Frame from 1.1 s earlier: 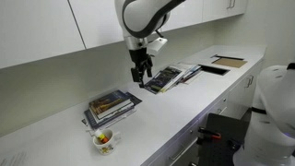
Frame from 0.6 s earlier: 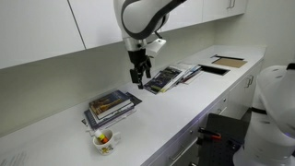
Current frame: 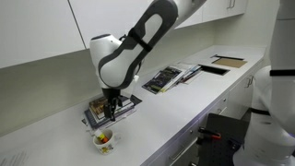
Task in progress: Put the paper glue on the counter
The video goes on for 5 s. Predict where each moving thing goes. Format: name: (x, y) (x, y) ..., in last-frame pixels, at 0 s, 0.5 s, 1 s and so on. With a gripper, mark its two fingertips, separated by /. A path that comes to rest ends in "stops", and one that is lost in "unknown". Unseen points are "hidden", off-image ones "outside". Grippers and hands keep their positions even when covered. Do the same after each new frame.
gripper: (120, 106)/(114, 119) (106, 121)/(101, 132) (100, 125)/(94, 138) (100, 130)/(97, 136) (97, 131)/(95, 135) (88, 121)/(88, 122) (98, 124)/(94, 131) (105, 130)/(103, 135) (105, 132)/(103, 138) (102, 134)/(101, 140) (99, 134)/(98, 139)

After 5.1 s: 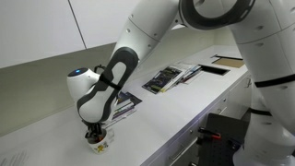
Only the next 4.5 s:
glue stick: (98, 139) (98, 139) (96, 138) (93, 137) (90, 134) (105, 141) (116, 144) (122, 147) (126, 149) (130, 151)
gripper: (100, 134)/(97, 140) (100, 133)/(96, 143) (98, 136)/(96, 142) (90, 131)/(88, 137) (87, 129)/(86, 135) (103, 140)/(104, 146) (116, 143)/(117, 148) (126, 146)/(128, 151) (127, 142)/(133, 149) (112, 135)/(121, 146)

